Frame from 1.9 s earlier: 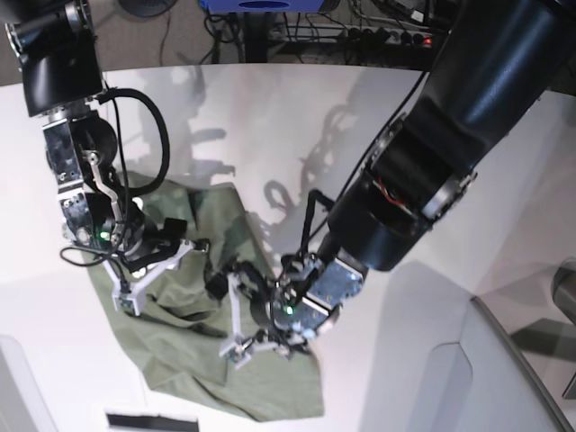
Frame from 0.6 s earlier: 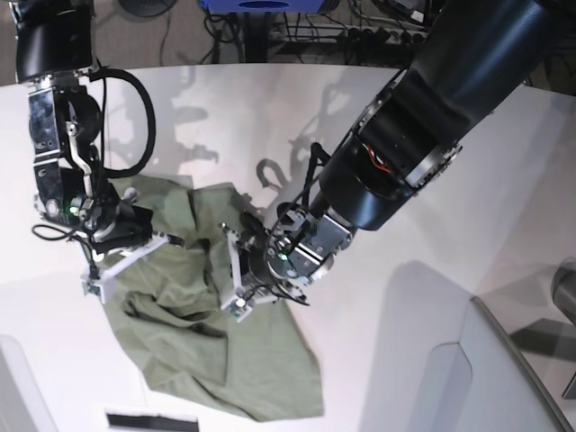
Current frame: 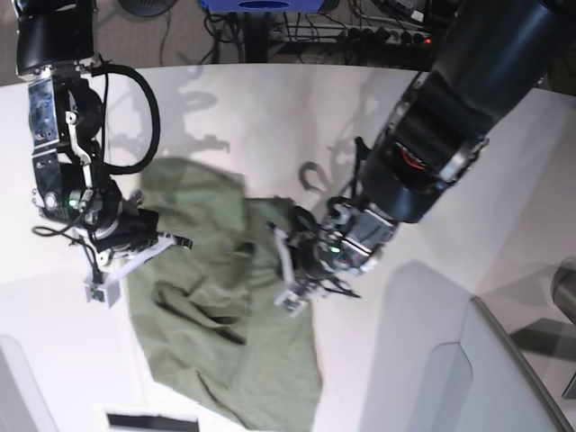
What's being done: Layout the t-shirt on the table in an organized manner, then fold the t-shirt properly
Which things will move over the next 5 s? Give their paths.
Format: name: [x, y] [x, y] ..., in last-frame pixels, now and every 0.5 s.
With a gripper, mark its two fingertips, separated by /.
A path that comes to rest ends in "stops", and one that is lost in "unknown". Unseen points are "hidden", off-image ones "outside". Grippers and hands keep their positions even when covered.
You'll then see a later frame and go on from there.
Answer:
green t-shirt: [225, 297] [265, 279] [302, 259] [302, 259] [302, 259] [302, 259] [295, 259] [268, 268] stops
robot's left gripper: [293, 268]/[293, 268] [333, 249]/[333, 249] [369, 238]/[368, 238] [423, 242]/[423, 242] [482, 168]/[482, 168] [475, 169]/[475, 169] stops
robot's right gripper: [158, 254]/[158, 254] [201, 245]/[201, 245] [245, 271]/[224, 271] [271, 258]/[236, 259] [248, 269]/[227, 269] [231, 264]/[231, 264] [169, 330]/[168, 330] [99, 384]/[67, 379] [259, 296]/[226, 296] [224, 298]/[193, 290] [229, 294]/[198, 286]

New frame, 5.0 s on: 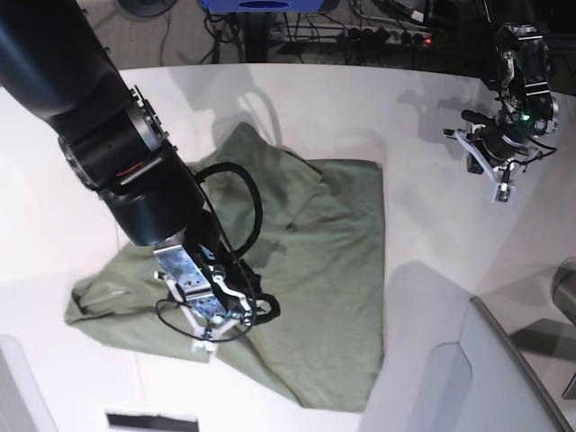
green t-shirt: [265, 268] [265, 268] [265, 268] [265, 268] [251, 264] [233, 258] [231, 256] [232, 256] [257, 250] [263, 243] [255, 230]
robot's left gripper: [472, 172]/[472, 172] [470, 172]/[469, 172] [468, 186]/[467, 186] [467, 184]/[466, 184] [469, 179]/[468, 179] [468, 178]/[468, 178] [362, 215]/[361, 215] [311, 222]/[311, 222] [368, 213]/[368, 213] [370, 207]/[370, 207] [377, 205]/[376, 205]
robot's right gripper: [229, 294]/[198, 286] [255, 296]/[223, 292] [241, 274]/[210, 270] [238, 269]/[223, 266] [255, 275]/[253, 274] [180, 262]/[179, 261] [221, 245]/[219, 244] [218, 277]/[185, 259] [271, 267]/[270, 266] [249, 240]/[248, 240] [182, 210]/[182, 210]

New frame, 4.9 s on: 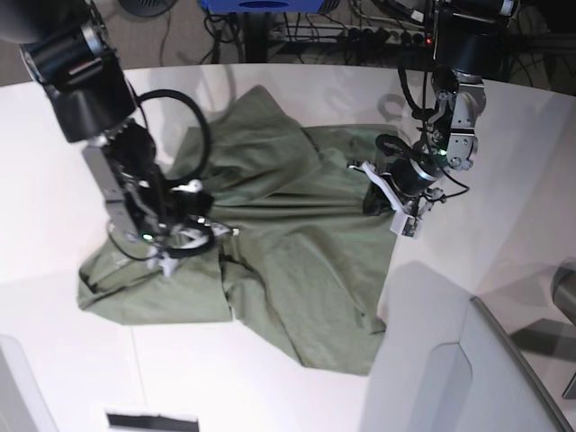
green t-shirt: [253, 230] [261, 227] [256, 222] [256, 220] [256, 217] [249, 208] [245, 201] [245, 200] [245, 200] [274, 185] [272, 186]
robot's left gripper: [376, 206]/[376, 206] [394, 199]/[393, 199] [398, 195]/[398, 195] [399, 195]/[398, 195] [406, 194]/[405, 194] [413, 193]/[412, 193] [411, 214]/[411, 214] [375, 167]/[375, 167] [380, 152]/[379, 151] [428, 139]/[428, 138] [398, 236]/[397, 236]
robot's right gripper: [195, 209]/[195, 209] [116, 194]/[116, 194] [64, 204]/[64, 204] [122, 204]/[122, 204] [113, 166]/[113, 166] [81, 134]/[81, 134] [71, 191]/[71, 191] [86, 265]/[86, 265] [96, 268]/[96, 268] [73, 292]/[73, 292] [108, 286]/[108, 286]

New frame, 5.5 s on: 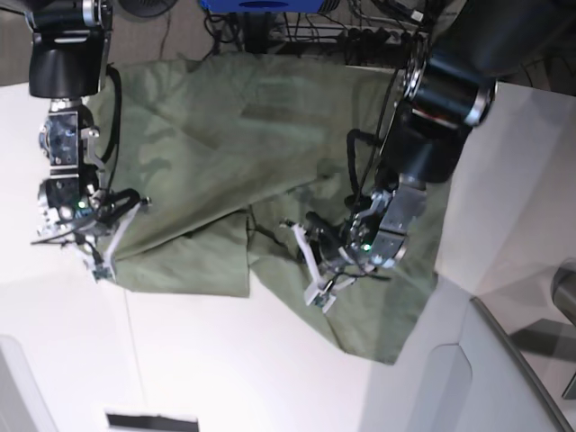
green t-shirt: [271, 187] [260, 197] [259, 198] [249, 209] [231, 227] [213, 245] stops
robot's left gripper: [308, 255]/[308, 255] [290, 299]/[290, 299] [318, 286]/[318, 286] [352, 224]/[352, 223] [318, 261]/[318, 261] [297, 308]/[297, 308] [376, 266]/[375, 266] [493, 174]/[493, 174] [499, 111]/[499, 111] [495, 108]/[495, 108] [495, 108]/[495, 108]
robot's right gripper: [116, 236]/[116, 236] [116, 203]/[116, 204] [128, 184]/[128, 184] [138, 192]/[138, 192] [114, 226]/[114, 226] [63, 248]/[63, 248] [185, 202]/[185, 202] [294, 154]/[280, 182] [342, 141]/[322, 178] [333, 145]/[317, 166] [331, 158]/[320, 171]

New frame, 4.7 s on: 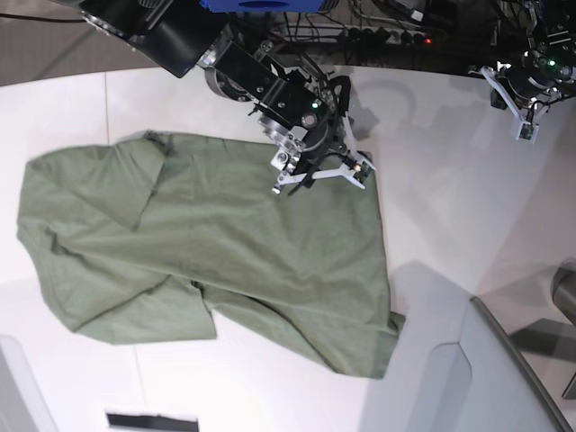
green t-shirt: [212, 245] [212, 245] [198, 252] [189, 255] stops
robot's left gripper: [495, 107]/[495, 107] [495, 108]/[495, 108] [496, 127]/[496, 127] [496, 125]/[495, 125] [482, 124]/[481, 124] stops
robot's right gripper: [337, 150]/[320, 170] [326, 162]/[325, 163] [263, 238]/[262, 239] [192, 266]/[191, 266] [276, 230]/[262, 239] [280, 200]/[265, 210] [280, 206]/[264, 216] [292, 198]/[253, 224] [292, 202]/[258, 225] [283, 205]/[269, 215] [275, 210]/[274, 210]

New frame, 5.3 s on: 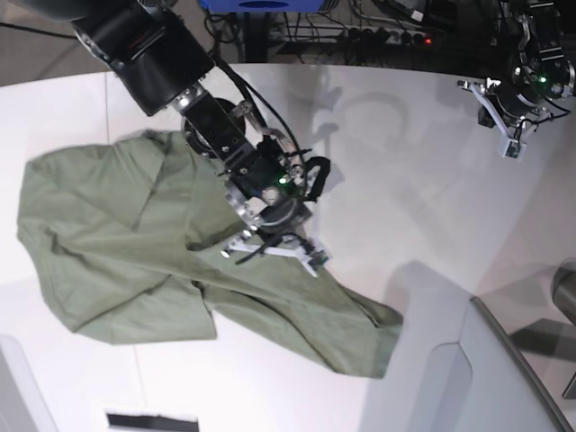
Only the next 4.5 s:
green t-shirt: [185, 256] [214, 249] [217, 246] [219, 243] [219, 243] [219, 235] [220, 228] [220, 220] [215, 212] [214, 212]
robot's left gripper: [483, 126]/[482, 126] [486, 160]/[485, 160] [483, 196]/[483, 196] [367, 173]/[367, 173] [369, 151]/[369, 151] [421, 146]/[420, 145] [416, 143]/[416, 143] [414, 130]/[414, 130] [420, 120]/[420, 119] [437, 146]/[436, 146]
robot's right gripper: [297, 227]/[296, 228] [385, 152]/[384, 152] [404, 133]/[393, 162] [239, 242]/[239, 242] [160, 240]/[160, 240] [113, 199]/[113, 199] [88, 171]/[88, 171] [61, 156]/[61, 156] [71, 142]/[70, 142] [81, 152]/[80, 152]

